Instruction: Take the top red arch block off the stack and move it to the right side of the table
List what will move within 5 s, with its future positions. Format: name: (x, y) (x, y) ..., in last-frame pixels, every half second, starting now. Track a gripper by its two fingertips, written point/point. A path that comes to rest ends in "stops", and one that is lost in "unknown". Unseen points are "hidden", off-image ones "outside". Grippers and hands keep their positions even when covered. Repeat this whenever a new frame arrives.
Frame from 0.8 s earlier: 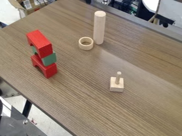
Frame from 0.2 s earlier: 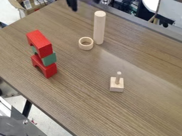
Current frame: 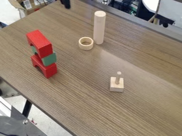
red arch block: (40, 44) (40, 44) (40, 44) (40, 44) (40, 44) (40, 44) (40, 44) (41, 44) (43, 44) (55, 37) (80, 15)
black robot gripper: (68, 8)/(93, 0) (46, 9)/(73, 3) (31, 15)/(61, 13) (22, 31)/(52, 27) (19, 40)/(47, 33) (21, 38)/(48, 30) (26, 40)/(52, 32) (28, 44)/(54, 38) (32, 48)/(54, 43) (45, 42)/(62, 37) (72, 20)/(89, 14)

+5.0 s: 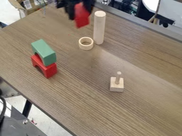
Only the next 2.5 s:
red arch block: (80, 15) (102, 22) (124, 29) (133, 37) (133, 45) (133, 52)
black robot gripper: (72, 20)/(89, 14) (95, 26)/(111, 21) (118, 33)/(134, 29) (127, 40)/(143, 37) (125, 48)/(142, 44) (124, 53)/(142, 51)

